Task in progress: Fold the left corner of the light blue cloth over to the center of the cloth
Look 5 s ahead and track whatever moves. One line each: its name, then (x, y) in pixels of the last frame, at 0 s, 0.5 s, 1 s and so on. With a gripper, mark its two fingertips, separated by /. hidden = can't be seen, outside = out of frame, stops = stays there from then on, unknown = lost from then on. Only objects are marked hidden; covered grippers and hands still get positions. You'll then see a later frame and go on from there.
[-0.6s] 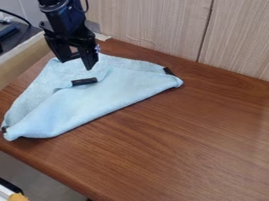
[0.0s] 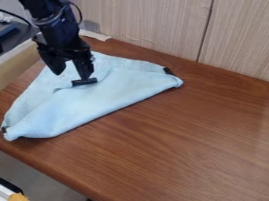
light blue cloth: (84, 91) (84, 91) (84, 91) (84, 91) (83, 93) (82, 95) (90, 91) (100, 86) (106, 83) (110, 81) (112, 80)
black robot gripper: (58, 75)/(85, 81) (37, 92)/(60, 99) (17, 109)/(36, 117) (1, 124)/(16, 132) (4, 131)/(14, 136) (7, 138)/(13, 141) (25, 119)/(31, 121) (48, 92)/(55, 95) (88, 82)/(95, 83) (112, 86)/(119, 87) (116, 93)/(125, 94)

